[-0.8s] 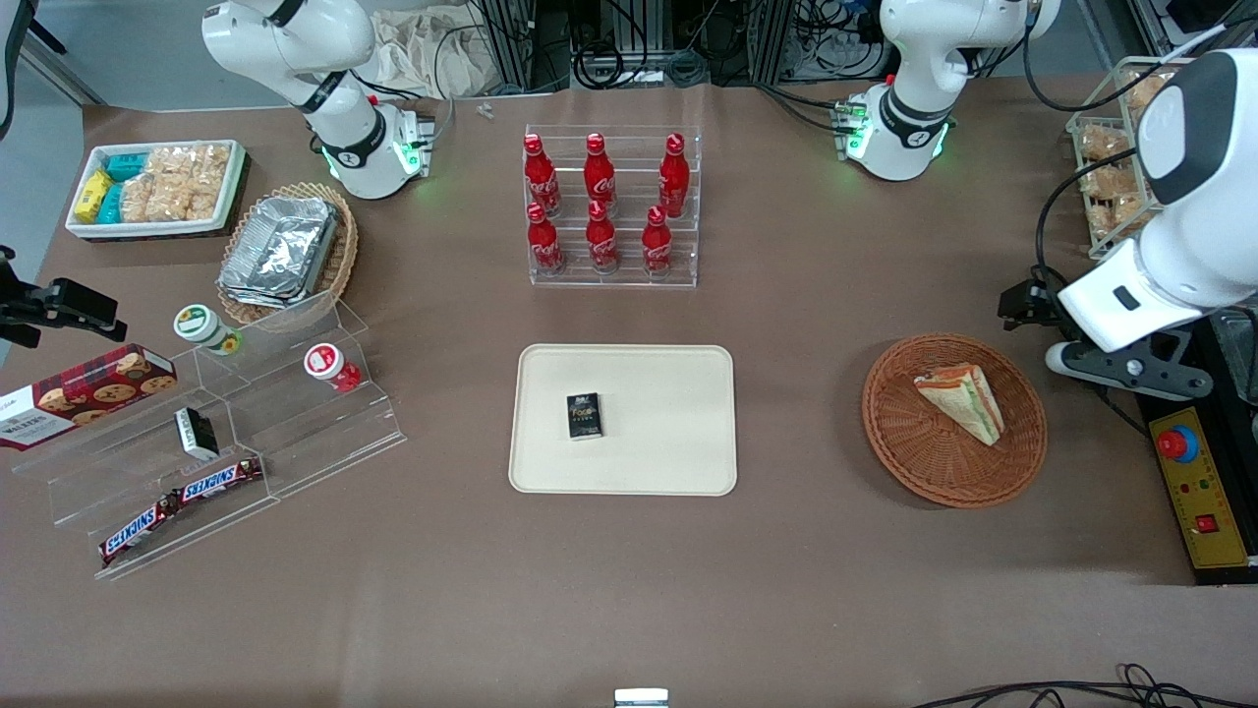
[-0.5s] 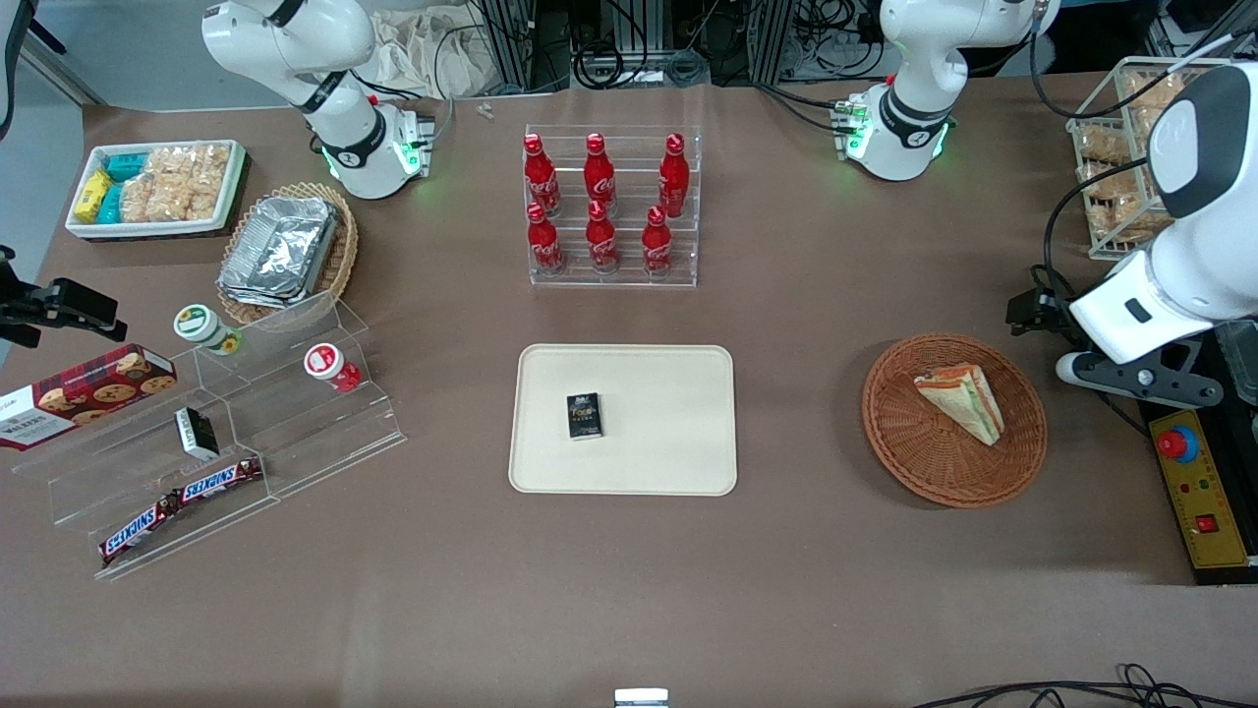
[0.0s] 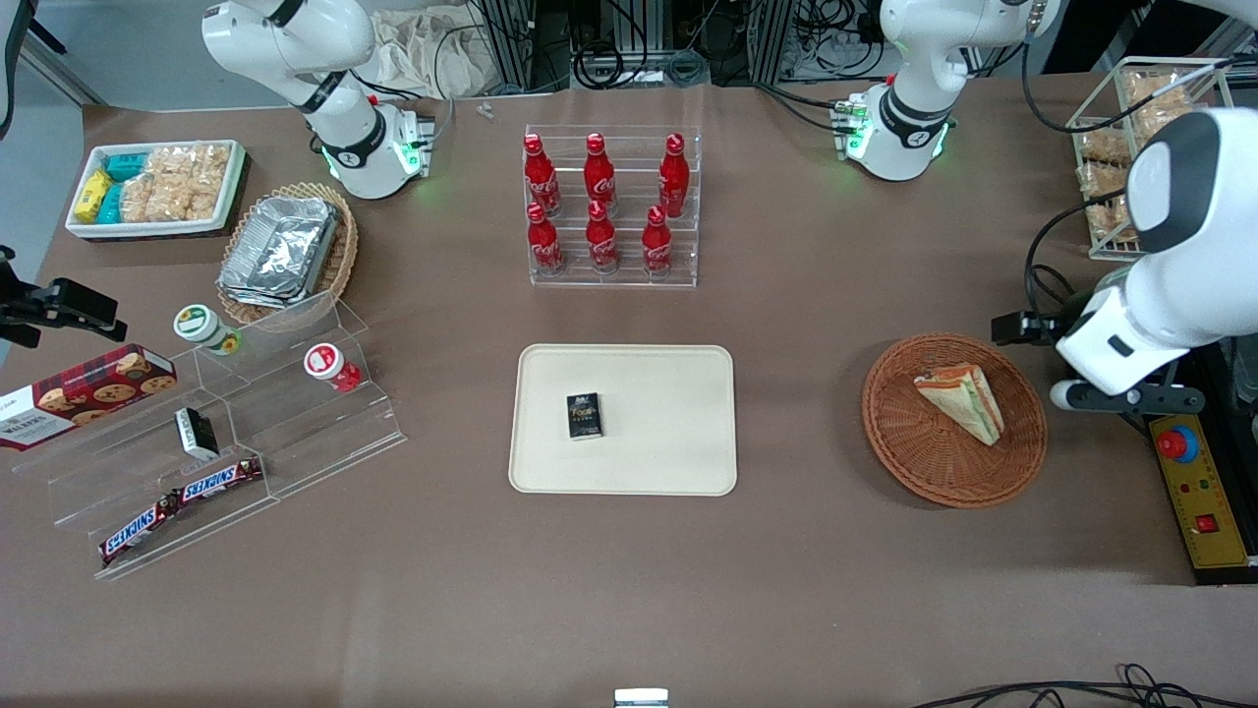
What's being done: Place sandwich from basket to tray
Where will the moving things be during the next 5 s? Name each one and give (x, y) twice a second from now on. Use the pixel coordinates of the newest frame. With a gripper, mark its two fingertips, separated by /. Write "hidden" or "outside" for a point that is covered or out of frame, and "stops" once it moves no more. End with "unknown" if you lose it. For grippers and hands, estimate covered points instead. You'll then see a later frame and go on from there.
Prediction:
wrapped triangular sandwich: (963, 401) (963, 401) (963, 401) (965, 401) (967, 401) (967, 380) (863, 359) hidden hidden hidden hidden
gripper: (999, 347)/(1072, 349) (969, 401)/(1023, 377) (960, 409)/(1000, 376) (957, 405)/(993, 371) (959, 404)/(978, 382) (972, 381)/(981, 372) (868, 344)/(881, 339) (720, 360)/(732, 359) (697, 398)/(709, 397) (696, 404)/(712, 403) (687, 401)/(738, 398)

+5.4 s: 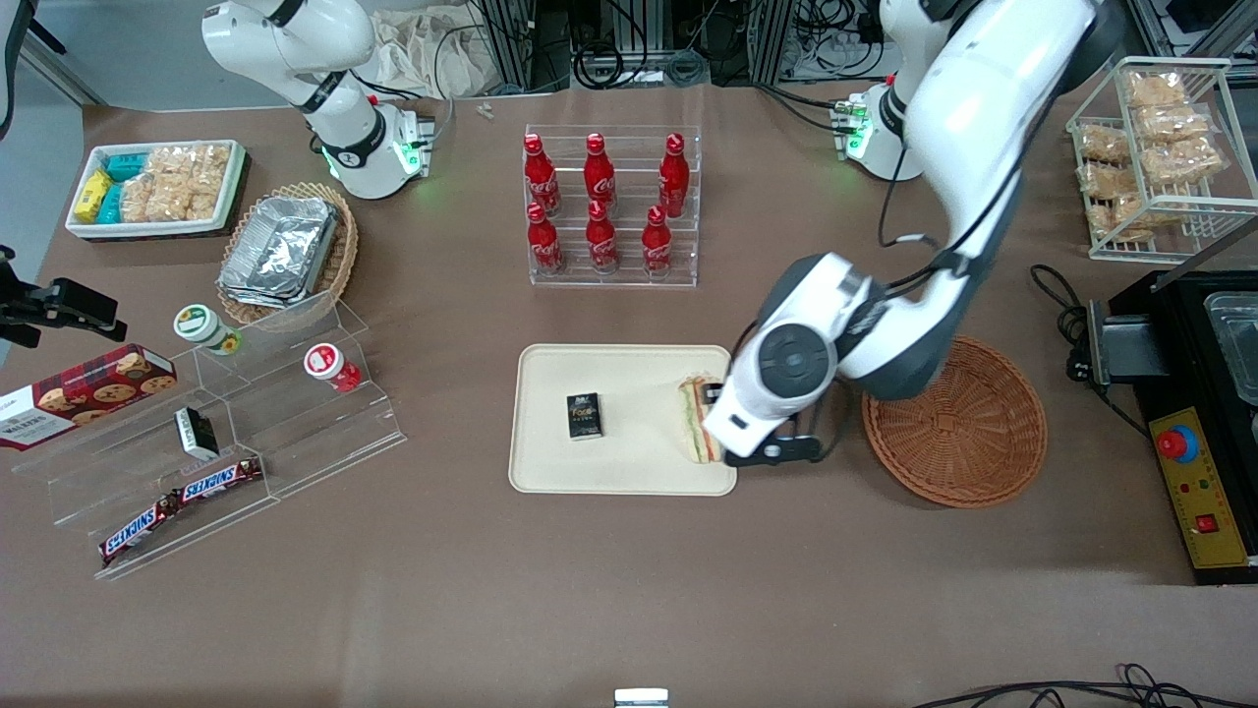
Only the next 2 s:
gripper: (722, 405)/(779, 398) (841, 384)/(908, 382) (916, 348)/(987, 355) (959, 347)/(1031, 358) (955, 340)/(1029, 354)

